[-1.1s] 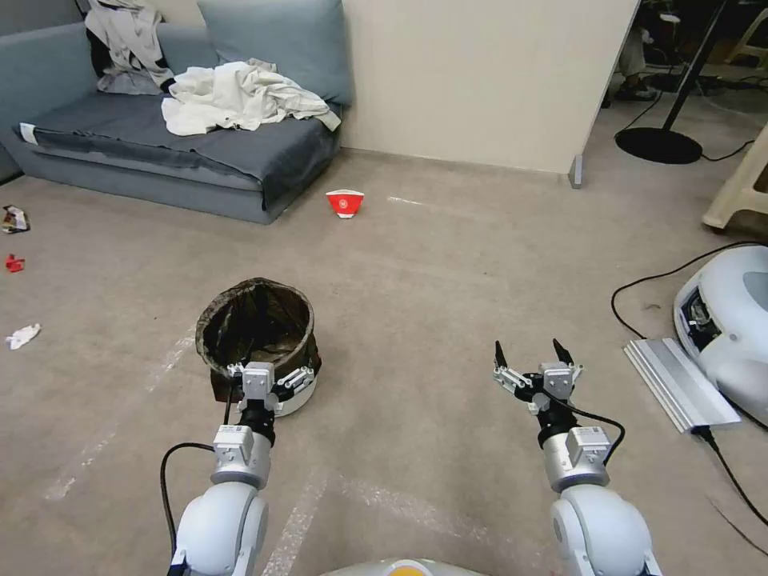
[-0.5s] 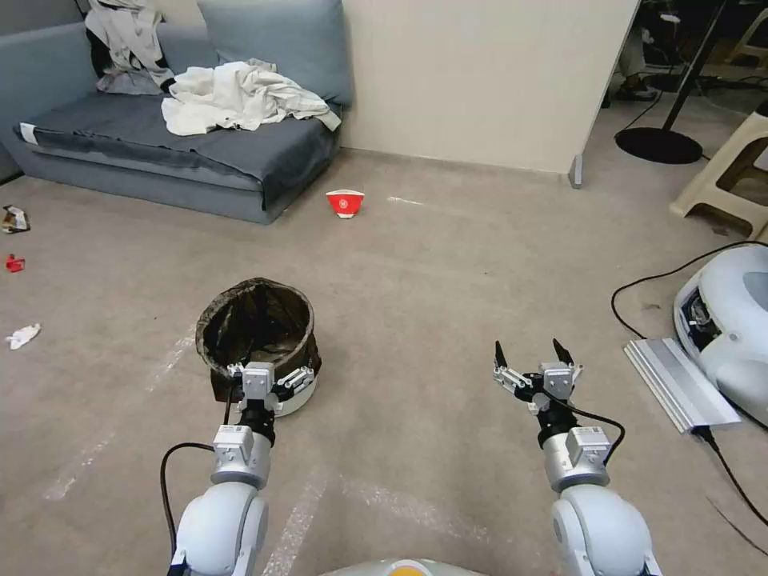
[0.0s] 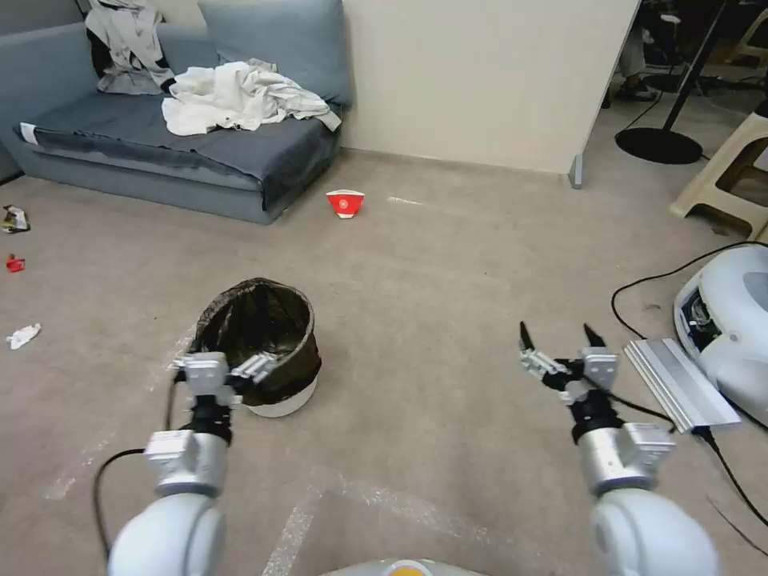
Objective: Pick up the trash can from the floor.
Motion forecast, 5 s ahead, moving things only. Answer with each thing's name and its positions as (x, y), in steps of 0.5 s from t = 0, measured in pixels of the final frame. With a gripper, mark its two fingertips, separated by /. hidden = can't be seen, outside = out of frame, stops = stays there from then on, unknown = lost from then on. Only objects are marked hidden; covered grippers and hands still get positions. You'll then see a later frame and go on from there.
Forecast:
trash can with black liner: (259, 346) (259, 346) (267, 344) (295, 338) (340, 329) (342, 339) (337, 368) (333, 385) stops
beige plastic stool: (737, 175) (737, 175) (745, 179) (751, 182) hidden hidden hidden hidden hidden hidden hidden
robot's left gripper: (206, 327)/(270, 325) (152, 322)/(231, 319) (164, 327)/(242, 327) (170, 322)/(247, 325) (161, 314)/(241, 316) (157, 315)/(237, 316) (156, 315)/(237, 316) (186, 332)/(254, 331) (233, 359)/(287, 360) (250, 384)/(301, 385) (256, 381)/(299, 381)
robot's right gripper: (586, 320)/(523, 318) (593, 316)/(527, 316) (587, 318)/(521, 319) (590, 318)/(525, 318) (584, 320)/(519, 321) (574, 320)/(510, 324) (574, 319)/(509, 323) (556, 324)/(493, 330) (549, 339)/(490, 344) (542, 344)/(484, 348) (543, 343)/(485, 346)

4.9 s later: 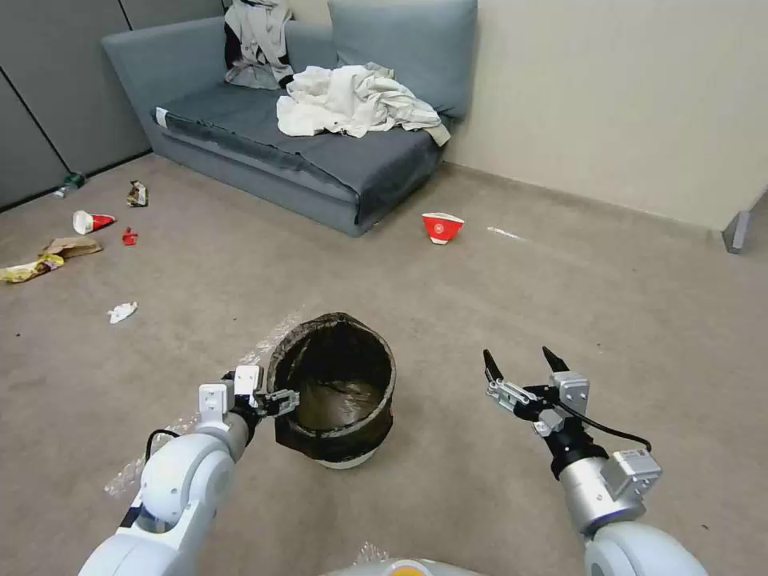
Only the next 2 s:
trash can with black liner: (332, 389) (332, 389) (342, 386) (343, 373) (347, 358)
robot's left gripper: (252, 383)/(300, 383) (275, 379)/(297, 379) (288, 373)/(290, 373) (290, 348)/(291, 348) (287, 329)/(289, 329)

